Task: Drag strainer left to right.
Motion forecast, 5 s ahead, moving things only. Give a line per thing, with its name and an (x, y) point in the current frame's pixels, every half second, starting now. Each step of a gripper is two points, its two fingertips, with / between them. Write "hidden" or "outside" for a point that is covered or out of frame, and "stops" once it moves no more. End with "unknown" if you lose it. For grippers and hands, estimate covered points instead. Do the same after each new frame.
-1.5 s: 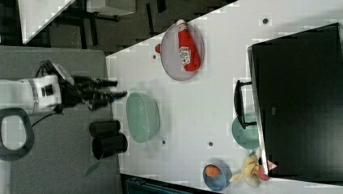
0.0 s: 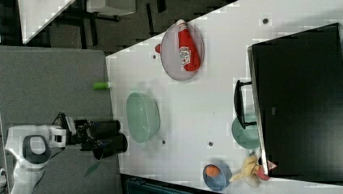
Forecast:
green oval strainer: (143, 118) (143, 118) (145, 118) (147, 118) (151, 117) (162, 115) (174, 113) (187, 111) (202, 110) stops
black robot gripper: (106, 127)/(112, 141) (121, 119)/(124, 137) (138, 112)/(142, 132) (150, 109)/(153, 129) (153, 110)/(158, 131) (167, 108)/(171, 130) (180, 106)/(184, 130) (196, 104)/(200, 128) (213, 101)/(217, 127) (194, 103)/(200, 128) (169, 105)/(177, 130)

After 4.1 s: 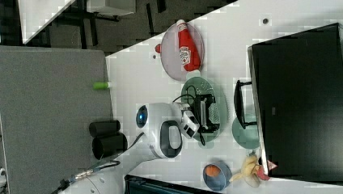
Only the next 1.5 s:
black robot gripper: (215, 101)/(220, 127) (190, 103)/(196, 129) (165, 106)/(173, 131) (140, 108)/(150, 132)

